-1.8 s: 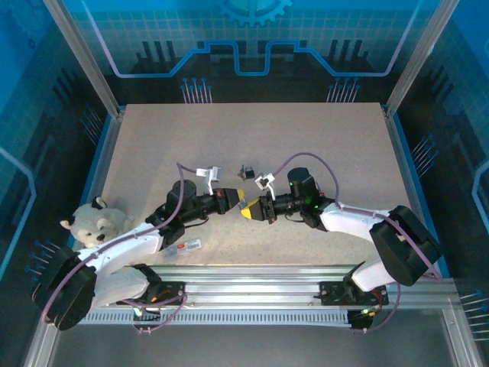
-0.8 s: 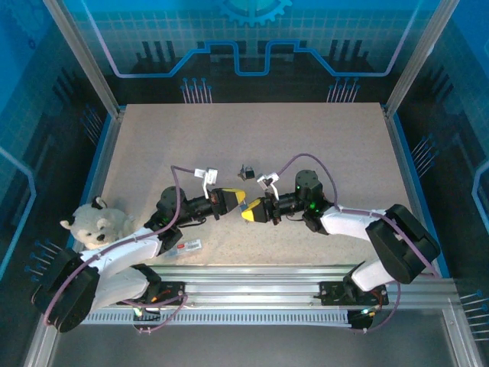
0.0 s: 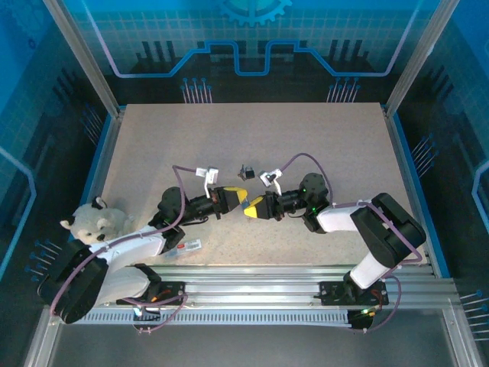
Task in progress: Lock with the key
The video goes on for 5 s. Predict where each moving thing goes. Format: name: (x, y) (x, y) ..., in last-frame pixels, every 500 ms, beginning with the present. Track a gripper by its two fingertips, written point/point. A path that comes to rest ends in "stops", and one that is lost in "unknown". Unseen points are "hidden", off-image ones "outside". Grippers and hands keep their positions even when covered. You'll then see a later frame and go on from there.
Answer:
small blue padlock: (244, 203) (246, 201) (248, 199) (249, 197) (250, 196) (251, 195) (252, 195) (254, 198) (255, 199) (255, 209) (252, 202)
silver keys on ring: (249, 213) (251, 212) (253, 211) (255, 209) (256, 208) (257, 206) (257, 205) (261, 207) (263, 209) (260, 221) (256, 212)
robot's left gripper: (246, 192)/(246, 192) (248, 192)/(248, 192) (250, 190)/(250, 190) (251, 188)/(251, 188) (252, 188)/(252, 188) (252, 187)/(252, 187) (252, 186)/(252, 186) (251, 186)/(251, 186) (254, 189)/(254, 189) (256, 203)/(256, 203) (253, 194)/(253, 194)
robot's right gripper: (246, 211)/(245, 211) (247, 209)/(247, 209) (250, 206)/(250, 206) (251, 204)/(251, 204) (253, 202)/(252, 202) (253, 201)/(253, 201) (253, 199)/(253, 199) (253, 198)/(253, 198) (255, 191)/(255, 191) (267, 171)/(271, 169) (280, 169)/(294, 168)

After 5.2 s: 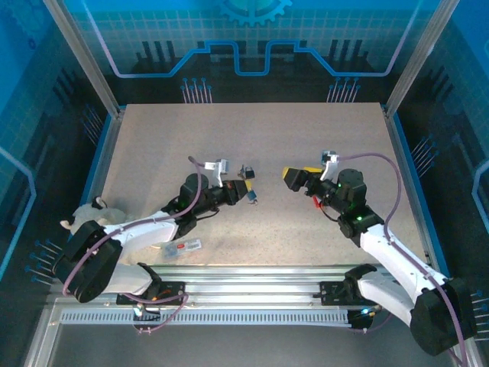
small blue padlock: (251, 193) (255, 182) (255, 177) (256, 175) (259, 175) (261, 175) (265, 177) stops
silver keys on ring: (254, 202) (260, 191) (260, 186) (263, 185) (266, 184) (269, 183) (273, 186) stops
robot's left gripper: (250, 183)/(250, 183) (253, 172)/(253, 172) (251, 167)/(251, 167) (252, 166)/(252, 166) (254, 165)/(254, 165) (258, 166)/(258, 166) (263, 168)/(263, 168) stops
robot's right gripper: (286, 169)/(304, 169) (291, 173)/(309, 176) (288, 178)/(304, 178) (283, 178)/(296, 176) (280, 180)/(287, 179) (276, 183)/(282, 182) (274, 184)/(278, 182) (273, 184)/(276, 183) stops

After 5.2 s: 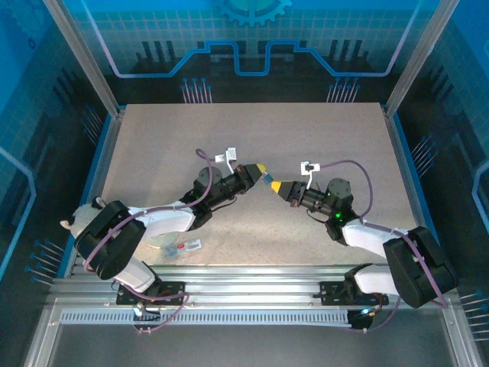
small blue padlock: (267, 177) (266, 177) (263, 177) (261, 176) (250, 167) (241, 175) (234, 192) (232, 198) (232, 202) stops
robot's left gripper: (264, 168)/(264, 168) (264, 167)/(264, 167) (259, 167)/(259, 167) (255, 166)/(255, 166) (243, 156)/(243, 156) (236, 165)/(236, 165) (231, 182)/(231, 182) (231, 194)/(231, 194) (231, 194)/(231, 194) (231, 193)/(233, 193) (227, 195)/(232, 195)

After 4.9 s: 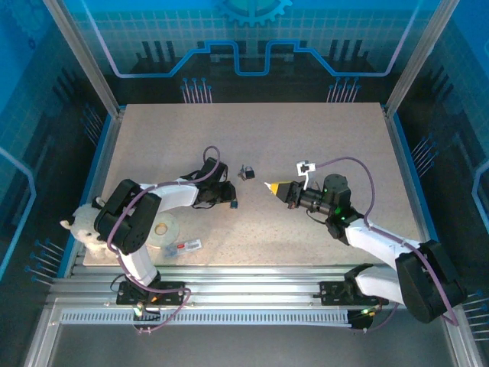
silver keys on ring: (270, 187) (266, 190) (259, 196) (252, 202) (246, 205) (243, 205) hidden hidden hidden hidden (241, 202)
robot's left gripper: (228, 195)/(232, 194) (222, 186)/(233, 184) (205, 185)/(229, 182) (198, 181)/(221, 178) (195, 178)/(218, 176) stops
robot's right gripper: (272, 185)/(272, 185) (269, 188)/(269, 188) (259, 195)/(259, 195) (254, 201)/(254, 201) (247, 203)/(247, 203) (243, 200)/(243, 200) (240, 198)/(240, 198) (240, 199)/(241, 199) (237, 194)/(245, 194) (237, 185)/(262, 182) (283, 179)/(310, 178)

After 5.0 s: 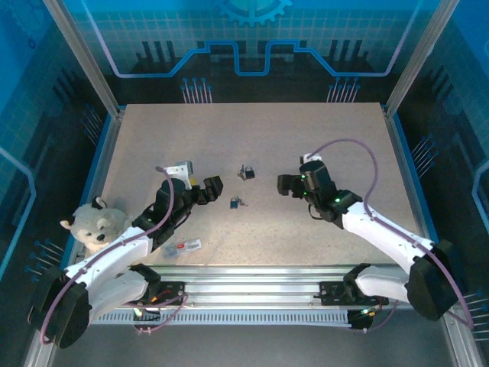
red long-shackle padlock: hidden (319, 195) (319, 195) (319, 195) (319, 195) (319, 195) (318, 195) (317, 195) (317, 195) (316, 195) (298, 191)
robot's right gripper: (284, 179)/(311, 178) (309, 186)/(336, 191) (310, 196)/(334, 200) (310, 200)/(332, 202) (310, 198)/(329, 200) (311, 198)/(326, 200) (311, 198)/(325, 199) (312, 198)/(323, 199) (313, 197)/(321, 198) (312, 198)/(321, 198) (294, 194)/(302, 194)

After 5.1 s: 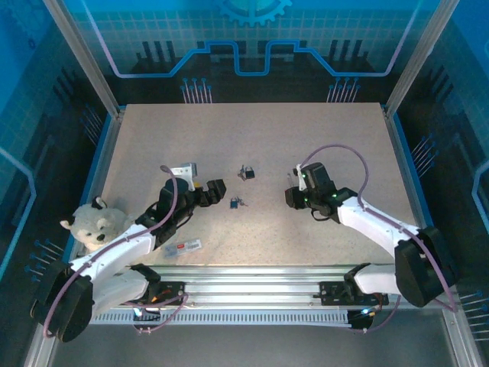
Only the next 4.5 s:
red long-shackle padlock: (293, 190) (270, 196) (258, 201) (252, 206) stops
robot's left gripper: (199, 184)/(221, 181) (208, 186)/(229, 181) (228, 188)/(246, 182) (240, 187)/(255, 181) (249, 186)/(260, 180) (251, 191)/(261, 185) (250, 193)/(260, 187) (250, 194)/(259, 189) (250, 194)/(259, 190) (250, 195)/(256, 192)
robot's right gripper: (290, 195)/(297, 194) (268, 205)/(274, 202) (262, 211)/(267, 208) (257, 214)/(261, 211) stops

